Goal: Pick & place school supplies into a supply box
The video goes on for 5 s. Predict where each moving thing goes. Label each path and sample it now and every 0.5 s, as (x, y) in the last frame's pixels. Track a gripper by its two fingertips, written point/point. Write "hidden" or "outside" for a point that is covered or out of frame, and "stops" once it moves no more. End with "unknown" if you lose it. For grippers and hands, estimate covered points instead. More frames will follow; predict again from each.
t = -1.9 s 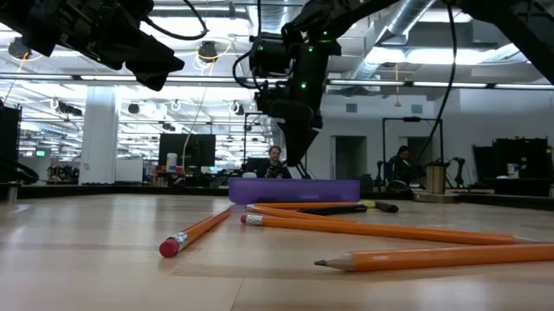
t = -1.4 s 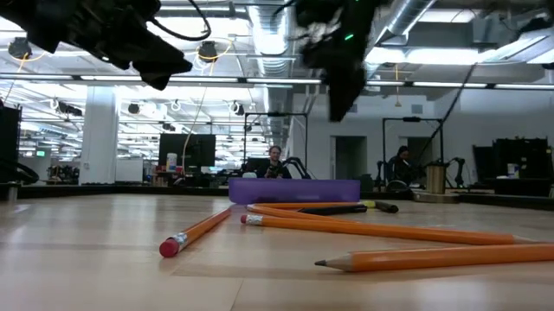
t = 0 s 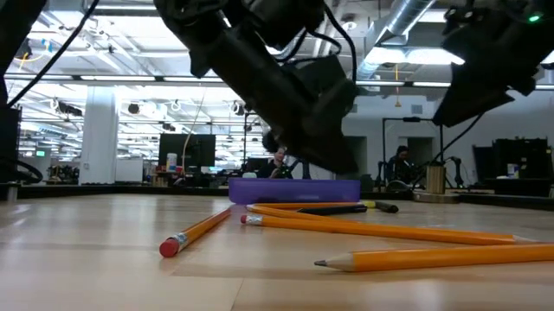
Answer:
black pen: (332, 210) (332, 210) (332, 210) (327, 210) (337, 210) (338, 198) (310, 149) (293, 149) (280, 180) hidden hidden
robot's left gripper: (347, 169)/(356, 169) (334, 188)/(349, 187) (330, 191)/(345, 191) (327, 214)/(341, 217) (329, 232)/(341, 238) (336, 223)/(338, 225) (311, 123)/(312, 124) (303, 104)/(303, 104) (280, 175)/(280, 176) (291, 161)/(292, 162) (281, 17)/(278, 6)
robot's right gripper: (435, 123)/(445, 125) (460, 114)/(467, 119) (457, 112)/(464, 117) (457, 111)/(464, 116) (457, 111)/(464, 116) (457, 111)/(463, 116) (457, 112)/(463, 117) (460, 136)/(466, 140) (460, 148)/(467, 152) (457, 144)/(464, 150) (431, 112)/(440, 123)

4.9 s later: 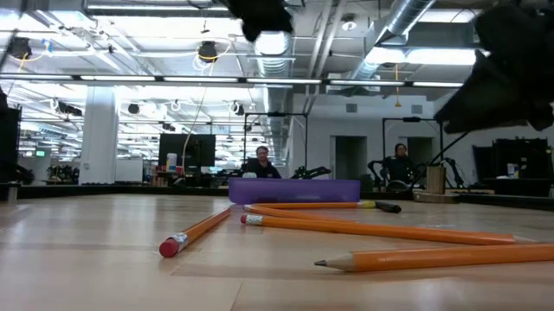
robot's left gripper: (295, 37)/(293, 28) (212, 28)/(206, 16) (188, 20)/(177, 9) (174, 24)/(159, 14) (177, 32)/(163, 21) (167, 30)/(150, 16) outside outside (159, 1)/outside stops
robot's right gripper: (437, 120)/(445, 130) (405, 130)/(418, 138) (370, 145)/(384, 152) (352, 171)/(368, 175) (346, 163)/(362, 169) (337, 142)/(354, 147) (352, 154)/(369, 158) (369, 194)/(388, 195) (378, 200)/(395, 200) (389, 223)/(406, 220) (392, 216)/(393, 216)

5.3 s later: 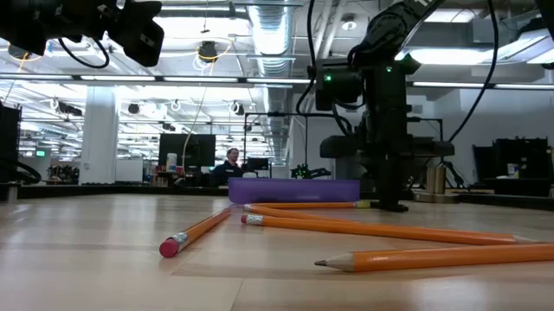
black pen: (386, 206) (384, 173) (349, 143) (302, 143) (304, 161) hidden hidden hidden hidden hidden hidden
robot's left gripper: (159, 5)/outside (159, 4)/outside (159, 4)/outside (160, 8)/outside (161, 9)/outside (167, 14)/outside (205, 70)/(199, 61) (244, 118)/(237, 111) (292, 153)/(293, 153) (302, 188)/(307, 190) (292, 196)/(297, 200)
robot's right gripper: (390, 214)/(390, 214) (393, 171)/(393, 171) (350, 142)/(350, 142) (306, 150)/(306, 150) (313, 164)/(315, 164) (317, 161)/(320, 161) (330, 103)/(333, 105) (410, 83)/(410, 88) (459, 95)/(459, 98) (485, 97)/(480, 102) (494, 91)/(487, 96)

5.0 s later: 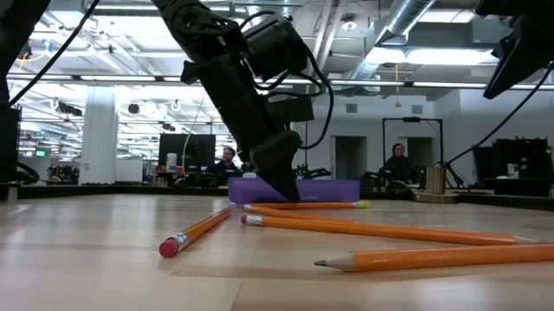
orange pencil with yellow eraser cap: (305, 205) (305, 205) (308, 205) (309, 205) (316, 194) (313, 149) (294, 125) (294, 165) hidden hidden hidden
robot's left gripper: (292, 196)/(297, 200) (290, 215)/(295, 220) (289, 219)/(291, 221) (291, 216)/(291, 216) (307, 195)/(307, 195) (303, 157)/(303, 157) (282, 118)/(282, 118) (285, 164)/(285, 164) (280, 168)/(279, 170) (286, 117)/(286, 116) (258, 10)/(253, 1)
robot's right gripper: (494, 91)/(487, 96) (495, 91)/(488, 96) (494, 90)/(487, 95) (493, 88)/(486, 94) (492, 88)/(486, 94) (493, 88)/(486, 94) (490, 91)/(484, 97) (514, 119)/(507, 125) (519, 119)/(512, 125) (503, 91)/(494, 103) (431, 65)/(424, 81)

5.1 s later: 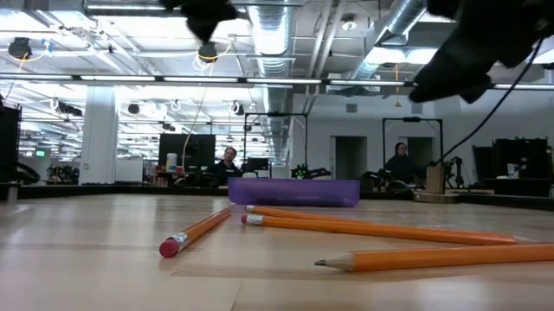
orange pencil with pink eraser: (317, 219) (317, 219) (317, 219) (317, 219) (317, 219) (317, 219) (317, 219) (325, 215) (341, 187) (345, 147) (298, 135)
robot's left gripper: (241, 12)/(234, 2) (183, 44)/(173, 33) (166, 27)/(154, 13) (140, 16)/outside (119, 8)/outside (118, 9)/outside (119, 8)/outside (118, 11)/outside (118, 14)/outside (117, 16)/outside (118, 10)/outside
robot's right gripper: (416, 83)/(412, 97) (321, 127)/(327, 134) (272, 155)/(283, 158) (264, 123)/(276, 133) (266, 128)/(286, 143) (263, 184)/(283, 190) (277, 225)/(296, 224) (292, 227)/(298, 226) (307, 215)/(307, 215) (309, 139)/(309, 139) (274, 131)/(274, 131)

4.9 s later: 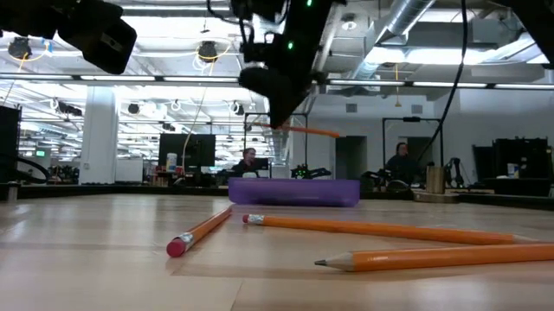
orange pencil with pink eraser: (296, 129) (305, 159) hidden hidden hidden hidden hidden hidden hidden hidden hidden
robot's right gripper: (275, 126)/(275, 126) (277, 154)/(277, 154) (284, 169)/(288, 167) (290, 159)/(295, 156) (310, 126)/(315, 127) (323, 110)/(329, 115) (333, 165)/(335, 168) (339, 195)/(339, 194) (351, 249)/(352, 243) (340, 248)/(343, 244) (327, 238)/(327, 238)

